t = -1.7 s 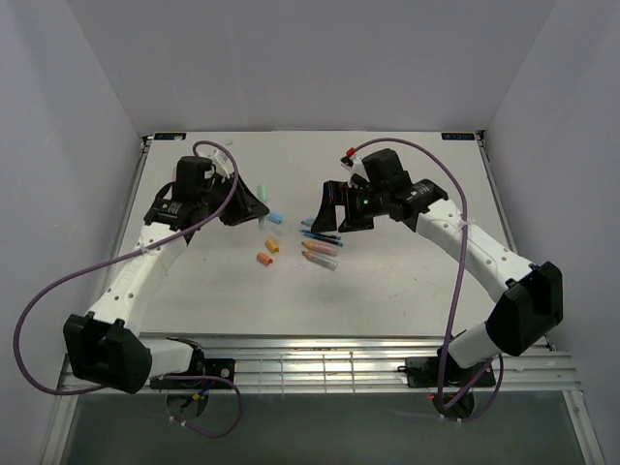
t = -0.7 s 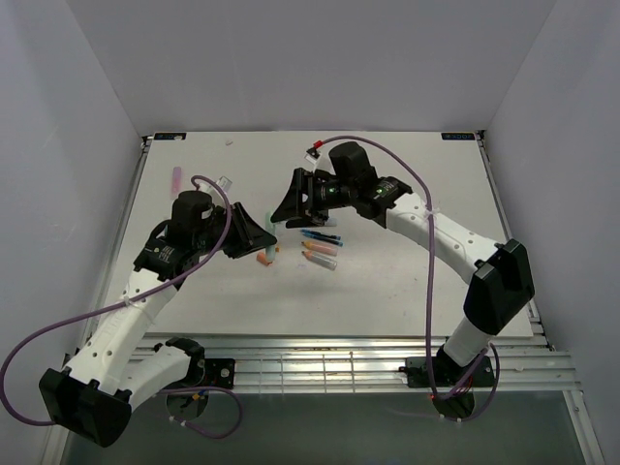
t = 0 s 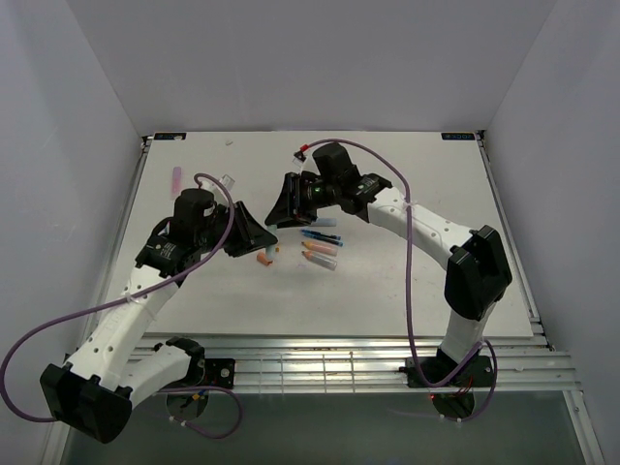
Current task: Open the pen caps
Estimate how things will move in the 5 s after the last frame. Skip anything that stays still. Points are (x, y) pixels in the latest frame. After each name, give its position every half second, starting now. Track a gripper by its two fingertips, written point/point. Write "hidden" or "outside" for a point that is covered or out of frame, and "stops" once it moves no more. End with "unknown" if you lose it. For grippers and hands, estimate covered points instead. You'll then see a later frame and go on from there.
green highlighter body: (271, 240) (270, 236) (268, 233) (266, 228) (268, 228) (266, 246) (252, 246) (238, 252) (225, 257) (226, 259) (237, 262)
green cap: (271, 218) (269, 215) (267, 212) (266, 208) (272, 199) (297, 196) hidden hidden hidden (267, 263) (267, 263)
robot's left gripper: (271, 242)/(276, 239) (271, 241)/(276, 238) (265, 233)/(271, 230) (265, 233)/(271, 231) (270, 235)/(276, 232) (273, 268)/(279, 265) (237, 218)/(243, 212) (224, 245)/(229, 239) (222, 259)/(228, 253) (225, 261)/(231, 255) (230, 263)/(235, 257)
robot's right gripper: (266, 222)/(273, 225) (264, 219)/(268, 221) (261, 209)/(265, 211) (261, 208)/(265, 211) (270, 189)/(273, 192) (302, 152)/(305, 155) (294, 252)/(298, 251) (267, 277)/(271, 274) (260, 268)/(264, 265) (261, 264)/(271, 255) (260, 248)/(274, 237)

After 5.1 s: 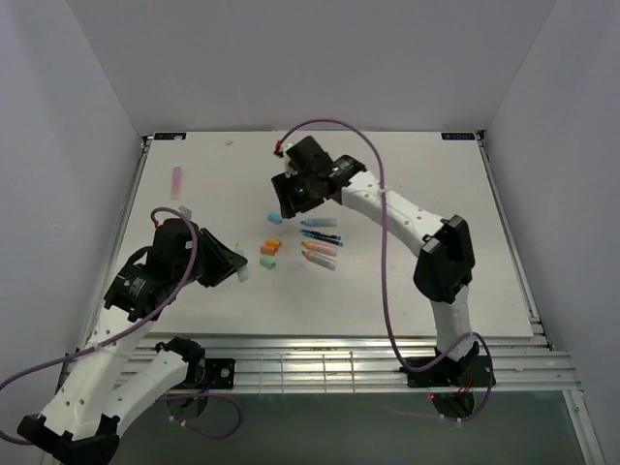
green highlighter body: (241, 264) (277, 264) (301, 264) (309, 266) (315, 267) stops
robot's left gripper: (240, 265)/(246, 260) (271, 274)/(278, 269) (300, 269)/(306, 264) (307, 270)/(313, 266) (313, 275)/(326, 264) (298, 259)/(316, 242) (212, 178)/(229, 162) (173, 169)/(192, 160) (163, 178)/(181, 169) (165, 185)/(182, 178) (168, 181)/(177, 177)
robot's right gripper: (284, 215)/(300, 208) (349, 237)/(367, 235) (377, 238)/(396, 239) (386, 247)/(404, 249) (382, 252)/(400, 253) (375, 259)/(392, 261) (372, 263)/(388, 265) (368, 262)/(384, 264) (363, 258)/(378, 260) (358, 255)/(373, 257) (357, 253)/(372, 256)

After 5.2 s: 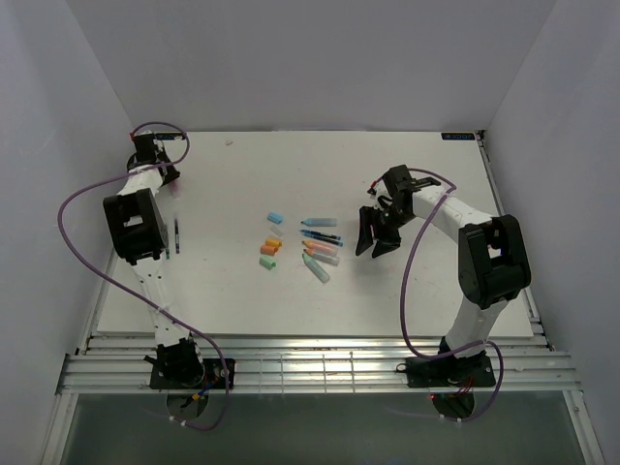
pink-purple highlighter body: (174, 184) (182, 188) (222, 202) (259, 220) (273, 232) (273, 233) (273, 231) (274, 232) (281, 243) stops
purple cap: hidden hidden hidden (256, 203) (269, 214) (269, 215) (269, 214) (269, 215) (273, 221) stops
robot's left gripper: (170, 180)/(176, 177) (179, 188)/(184, 184) (208, 182)/(213, 177) (257, 211)/(262, 207) (269, 224)/(274, 219) (268, 224)/(273, 219) (269, 223)/(274, 217) (268, 222)/(273, 216) (268, 225)/(275, 217) (269, 224)/(278, 215) (267, 229)/(279, 218)
robot's right gripper: (357, 253)/(372, 256) (357, 247)/(372, 249) (344, 247)/(358, 250) (296, 225)/(308, 229) (274, 224)/(285, 228) (271, 230)/(279, 233) (268, 230)/(275, 233) (268, 232)/(271, 234) (278, 248)/(281, 249) stops

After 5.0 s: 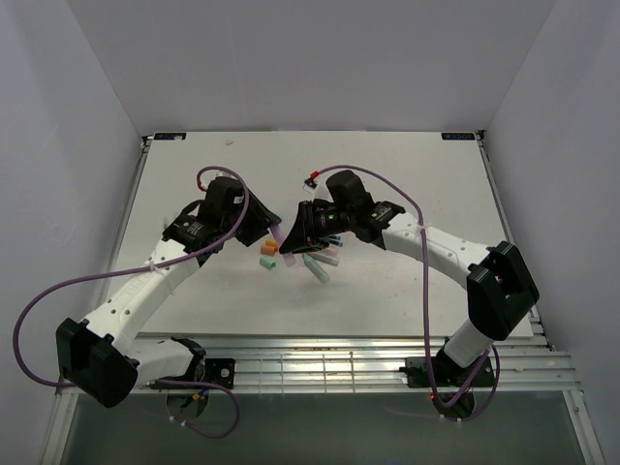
pink-purple highlighter body: (284, 245) (284, 245) (292, 251) (309, 273) (320, 288) (318, 279) (319, 278) (324, 272) stops
purple cap: (275, 223) (274, 224) (283, 232) (275, 226) (256, 242) (256, 279) (262, 280) stops
robot's left gripper: (268, 229)/(279, 219) (272, 229)/(280, 222) (275, 230)/(281, 225) (260, 211)/(265, 206) (252, 254)/(257, 248) (255, 280)/(261, 275) (262, 278)/(268, 273) (262, 280)/(272, 272) (252, 258)/(264, 247) (179, 223)/(189, 212) (160, 229)/(171, 223)
robot's right gripper: (280, 250)/(283, 251) (279, 247)/(281, 248) (282, 251)/(285, 252) (314, 297)/(317, 297) (315, 286)/(318, 285) (319, 287)/(321, 285) (320, 282)/(323, 280) (323, 276)/(330, 272) (319, 264)/(329, 258) (319, 253)/(330, 247) (322, 265)/(332, 258)

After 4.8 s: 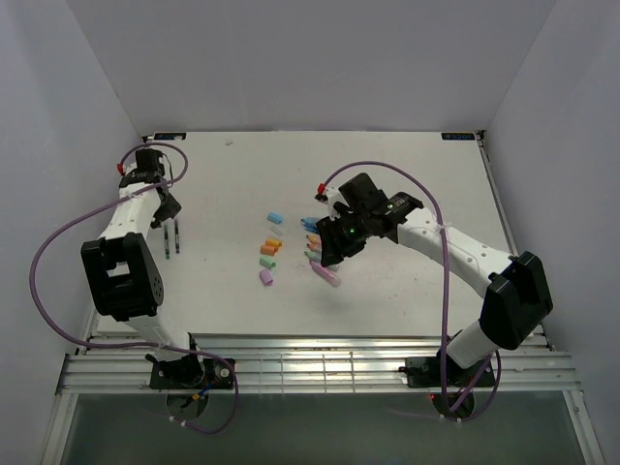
thin dark purple pen: (176, 235) (176, 235) (176, 235) (180, 234) (186, 230) (205, 212) (265, 211) (297, 229) (307, 229) (309, 227) (312, 227)
clear pen cap: (175, 217) hidden hidden hidden hidden (201, 193) (264, 188) (298, 204) (306, 203) stops
robot's left gripper: (159, 225)/(170, 217) (163, 230)/(175, 225) (169, 230)/(180, 226) (177, 231)/(182, 229) (184, 227)/(185, 227) (204, 211)/(205, 210) (264, 204)/(265, 204) (298, 224)/(299, 223) (310, 226)/(311, 226) (310, 221)/(311, 220) (310, 220)/(312, 219)
robot's right gripper: (322, 264)/(333, 258) (323, 268)/(333, 262) (324, 269)/(334, 264) (326, 271)/(337, 265) (329, 268)/(339, 263) (331, 263)/(343, 259) (326, 248)/(337, 247) (315, 239)/(325, 240) (309, 233)/(316, 236) (305, 236)/(310, 238) (306, 238)/(307, 238)

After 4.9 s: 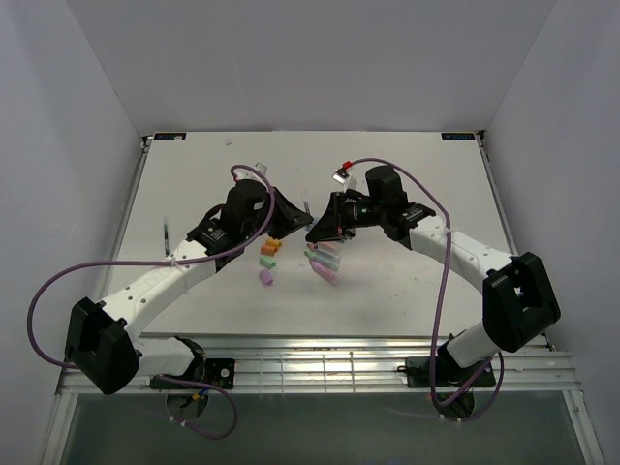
thin dark purple pen: (311, 226) (314, 231) (319, 243) (319, 245) (316, 242) (319, 247) (335, 277) (337, 286) (321, 289) (318, 286) (318, 284)
clear pen cap: (304, 198) (307, 202) (310, 206) (309, 206) (308, 209) (306, 208) (290, 197) (264, 233) (254, 294) (260, 292) (262, 292)
robot's left gripper: (311, 220)/(312, 219) (308, 215)/(314, 211) (309, 211)/(317, 206) (310, 208)/(318, 203) (311, 214)/(316, 210) (313, 214)/(315, 213) (291, 195)/(293, 193) (262, 230)/(264, 228) (253, 293)/(255, 291) (261, 293)/(263, 291) (259, 294)/(265, 287)
robot's right gripper: (306, 238)/(307, 238) (311, 244)/(311, 244) (315, 256)/(315, 256) (315, 259)/(316, 259) (312, 255)/(313, 255) (314, 257)/(315, 257) (337, 287)/(338, 287) (341, 297)/(342, 297) (326, 298)/(327, 298) (324, 297)/(325, 296) (322, 294)/(326, 290)

